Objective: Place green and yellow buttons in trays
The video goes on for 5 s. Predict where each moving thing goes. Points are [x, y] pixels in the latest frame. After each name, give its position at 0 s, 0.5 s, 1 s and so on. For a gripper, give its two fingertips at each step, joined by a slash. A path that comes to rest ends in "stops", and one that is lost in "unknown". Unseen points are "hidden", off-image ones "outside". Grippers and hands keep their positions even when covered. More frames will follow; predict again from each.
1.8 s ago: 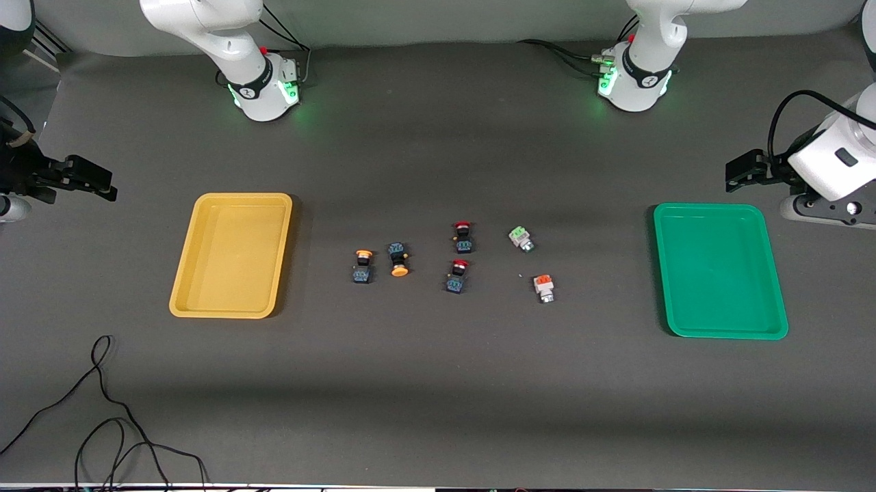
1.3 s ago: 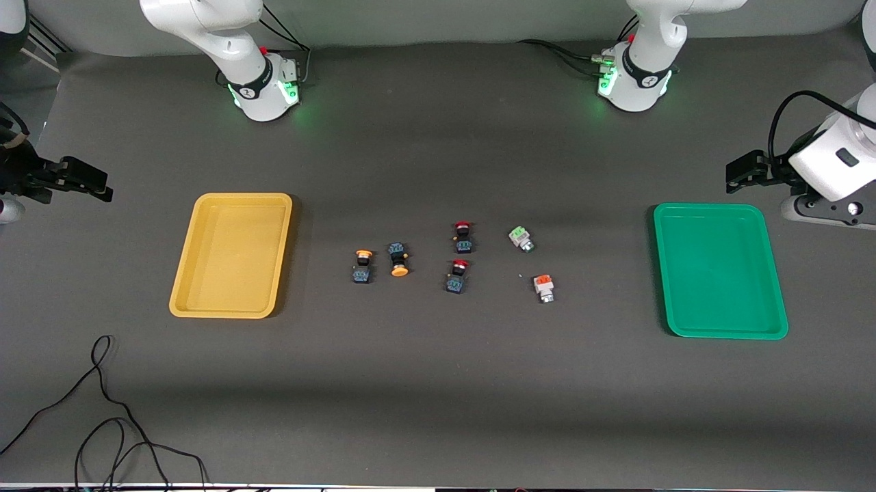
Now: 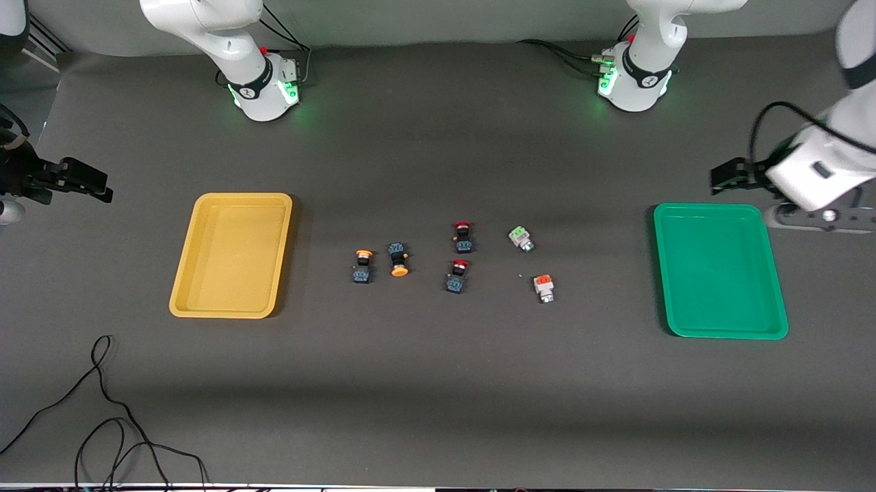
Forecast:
black button with yellow cap: [361, 267] [361, 267] [361, 267] [361, 267] [361, 267] [361, 267] [364, 267] [365, 266] [320, 255] [253, 262] [242, 264]
white button with green top: [521, 239] [521, 239] [521, 239] [521, 239] hidden hidden hidden [758, 225] [761, 248] [707, 272] [688, 280]
robot's left gripper: [714, 190]/[771, 193] [560, 194]/[606, 179] [520, 196]/[560, 177] [508, 235]/[541, 219] [507, 246]/[534, 231] [514, 246]/[527, 238] [567, 220]/[586, 214] [685, 218]/[707, 214] [747, 246]/[768, 245] [684, 278]/[701, 278] [688, 278]/[724, 281]
robot's right gripper: [53, 200]/[109, 198] [46, 194]/[101, 194] [56, 193]/[106, 191] [162, 201]/[210, 201] [262, 231]/[305, 232] [332, 259]/[369, 260] [347, 272]/[381, 273] [355, 277]/[372, 278] [310, 266]/[326, 267] [227, 272]/[244, 271] [233, 270]/[248, 270]

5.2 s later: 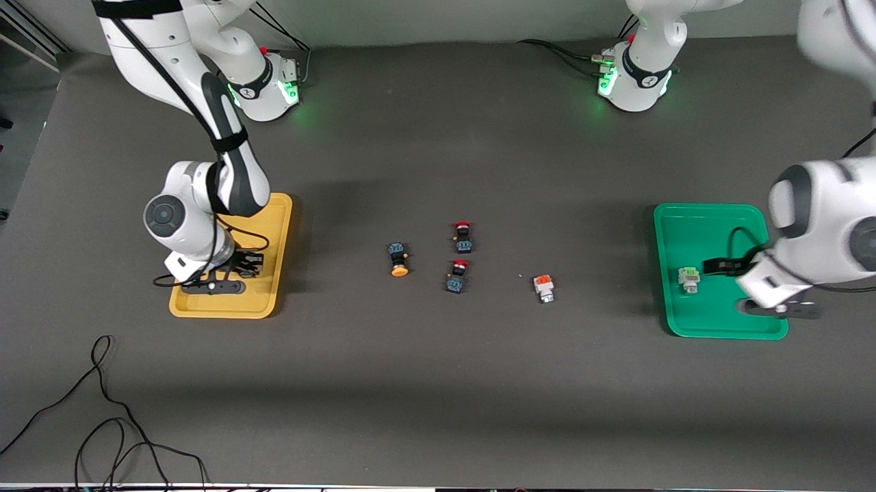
black button with yellow cap: [398, 260] [398, 260] [398, 260] [398, 260] [398, 260] [395, 259] [367, 256] [292, 258] [211, 261] [184, 261] [202, 263]
white button with orange top: [543, 288] [543, 288] [543, 288] [543, 288] hidden hidden [597, 260] [697, 256] [763, 263] [745, 271] [738, 272]
robot's left gripper: [708, 271]/[751, 274] [697, 262]/[744, 264] [567, 260]/[612, 258] [538, 279]/[577, 273] [526, 288]/[561, 280] [539, 292]/[554, 288] [558, 276]/[576, 271] [683, 258]/[702, 255] [778, 256]/[798, 257] [731, 272]/[748, 274] [766, 263]/[811, 268]
robot's right gripper: [240, 271]/[255, 271] [238, 268]/[269, 267] [268, 259]/[305, 261] [335, 252]/[373, 250] [374, 256]/[409, 253] [390, 259]/[415, 258] [382, 260]/[399, 260] [290, 253]/[309, 253] [204, 257]/[222, 254] [173, 264]/[190, 260] [203, 266]/[219, 263]

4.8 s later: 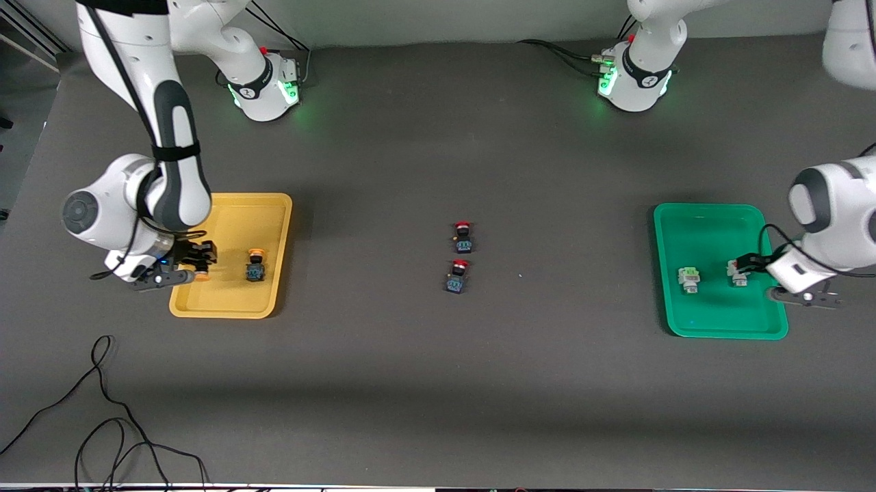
robot's left gripper: [742, 271]/[778, 275] [808, 241]/[862, 244] [792, 198]/[846, 201] [722, 197]/[777, 197] [722, 190]/[777, 191] [723, 188]/[780, 191] [724, 188]/[781, 190] [732, 184]/[791, 187] stops
robot's right gripper: [196, 263]/[212, 260] [203, 266]/[220, 263] [192, 267]/[226, 260] [155, 245]/[194, 242] [94, 201]/[142, 205] [77, 200]/[127, 206] [78, 199]/[129, 206] stops

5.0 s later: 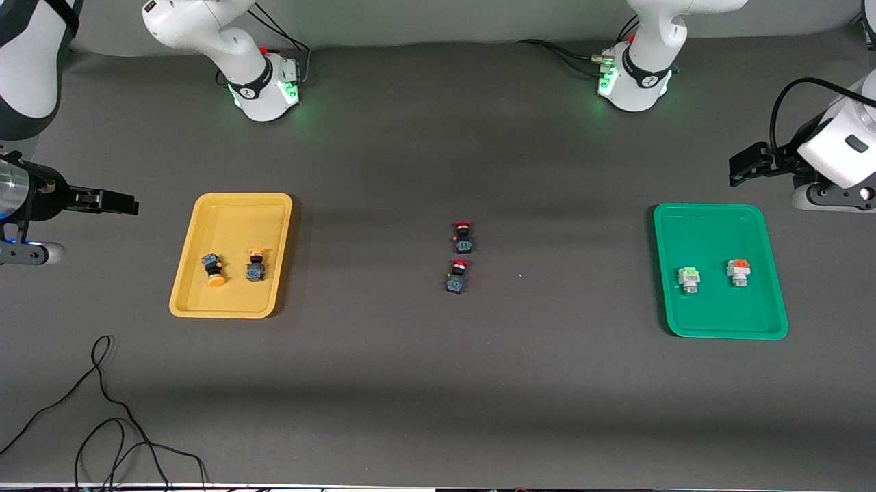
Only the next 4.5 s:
robot's right gripper: [82, 205]/[135, 209] [76, 210]/[130, 213] [76, 210]/[130, 213] [70, 217]/[124, 220] [65, 221]/[120, 223] [65, 221]/[120, 223] [62, 223]/[117, 226] [52, 221]/[107, 222] [25, 164]/[80, 162] [32, 171]/[86, 169]

